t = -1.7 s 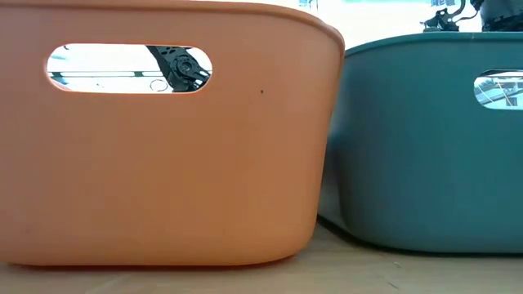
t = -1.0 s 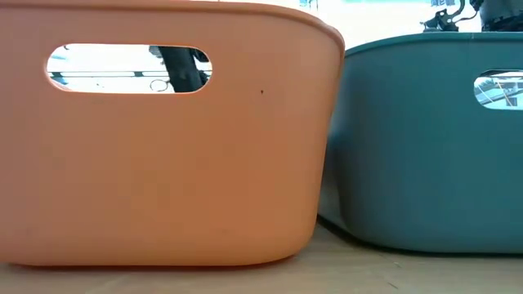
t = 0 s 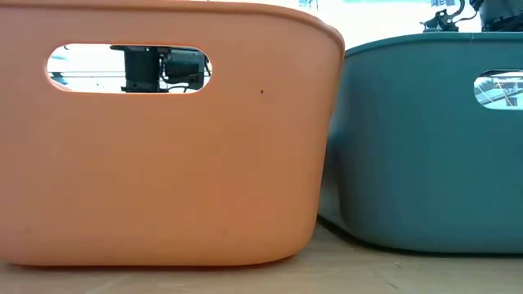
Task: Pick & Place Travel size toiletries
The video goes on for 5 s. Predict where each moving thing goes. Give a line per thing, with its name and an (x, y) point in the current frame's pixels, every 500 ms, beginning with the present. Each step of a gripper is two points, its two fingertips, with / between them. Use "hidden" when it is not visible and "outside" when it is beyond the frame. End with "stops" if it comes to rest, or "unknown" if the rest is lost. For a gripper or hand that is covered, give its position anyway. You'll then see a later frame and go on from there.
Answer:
left gripper: (159, 167)/(131, 167) (152, 179)/(134, 179) (146, 185)/(136, 185) (134, 177)/(127, 177) (119, 163)/(112, 163) outside outside outside outside outside (176, 159)/(147, 159)

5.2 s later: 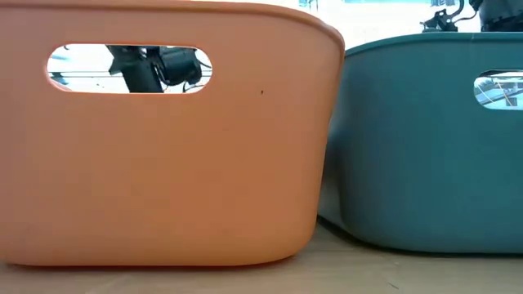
left gripper: (176, 159)/(147, 159) (159, 183)/(145, 183) (152, 165)/(146, 165) outside outside outside outside outside (237, 118)/(225, 118) (247, 136)/(235, 136) (253, 145)/(241, 145)
right gripper: outside outside outside outside outside outside outside outside (335, 139)/(351, 139) (310, 153)/(324, 153) (296, 162)/(306, 162)

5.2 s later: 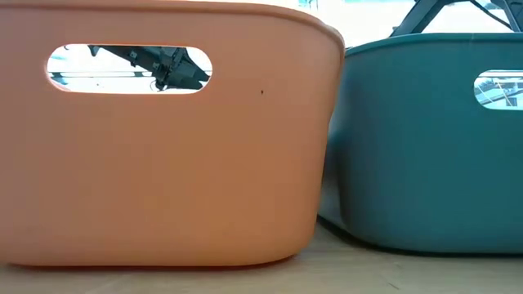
orange plastic bin: (157, 135) (157, 135) (157, 135) (157, 135) (157, 135) (157, 135) (157, 135) (150, 134) (144, 134) stops
left gripper: (253, 147)/(241, 147) (257, 125)/(247, 125) (261, 103)/(252, 103) (266, 82)/(257, 82) (274, 73)/(266, 73) (268, 88)/(259, 88) (261, 102)/(253, 102) (257, 108)/(249, 108) (253, 114)/(245, 114) (253, 110)/(241, 110) (257, 131)/(241, 131)
right gripper: (294, 163)/(302, 163) (293, 137)/(301, 137) (291, 112)/(300, 112) (290, 86)/(298, 86) (286, 82)/(294, 82) (280, 90)/(288, 90) (274, 98)/(282, 98) (274, 102)/(284, 102) (274, 106)/(286, 106) (282, 131)/(294, 131) (279, 154)/(291, 154)

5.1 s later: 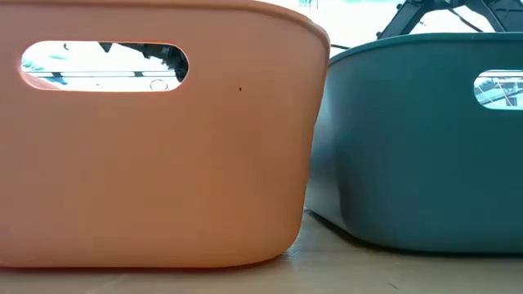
left gripper: (257, 135)/(241, 135) (257, 147)/(245, 147) (255, 147)/(247, 147) (257, 126)/(249, 126) (253, 82)/(245, 82) (261, 69)/(253, 69) (274, 65)/(266, 65) (274, 65)/(266, 65) (268, 62)/(260, 62) (232, 52)/(224, 51) (168, 64)/(159, 62)
right gripper: (278, 159)/(290, 159) (278, 163)/(288, 163) (279, 163)/(288, 163) (274, 133)/(282, 133) (274, 82)/(282, 82) (270, 69)/(278, 69) (270, 65)/(278, 65) (270, 65)/(280, 65) (287, 61)/(304, 63) (348, 47)/(366, 56) (378, 66)/(398, 71)

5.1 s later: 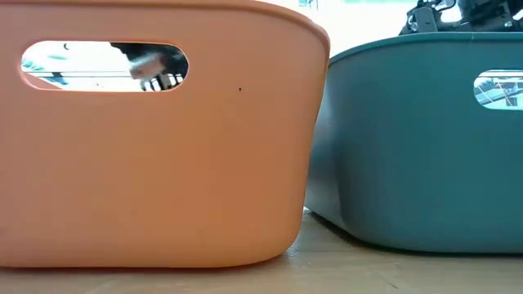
clear-wrapped toiletry: (148, 66) (160, 68) hidden hidden hidden hidden hidden hidden hidden hidden hidden
left gripper: (155, 67)/(145, 64) (180, 65)/(129, 56) (192, 53)/(111, 45) (217, 76)/(170, 72) (241, 109)/(222, 109) (249, 143)/(237, 143) (249, 147)/(241, 147) (249, 145)/(241, 145) (247, 118)/(239, 118) (241, 57)/(233, 57) (268, 54)/(259, 54)
right gripper: (384, 69)/(404, 73) (384, 69)/(404, 73) (384, 69)/(404, 73) (330, 97)/(348, 98) (283, 131)/(299, 131) (278, 159)/(289, 159) (278, 160)/(286, 160) (281, 142)/(289, 142) (287, 111)/(295, 111) (290, 82)/(298, 82) (286, 73)/(294, 73)

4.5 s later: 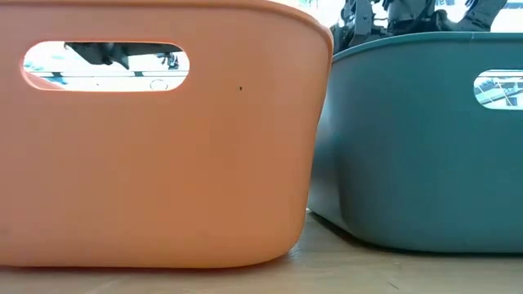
orange plastic bin: (145, 134) (145, 134) (145, 134) (145, 134) (145, 134) (148, 136) (154, 141) stops
left gripper: (241, 57)/(233, 57) (268, 54)/(259, 54) (278, 59)/(270, 59) (266, 52)/(258, 52) (226, 51)/(218, 50) (189, 73)/(167, 67) (183, 91)/(130, 74) (196, 61)/(158, 58) (215, 20)/(202, 38) (237, 122)/(224, 127) (241, 146)/(229, 149)
right gripper: (290, 82)/(298, 82) (286, 73)/(294, 73) (286, 73)/(294, 73) (301, 67)/(312, 70) (328, 55)/(344, 65) (336, 51)/(351, 64) (335, 52)/(350, 64) (319, 83)/(334, 90) (298, 123)/(315, 123) (285, 150)/(298, 150) (279, 149)/(291, 149)

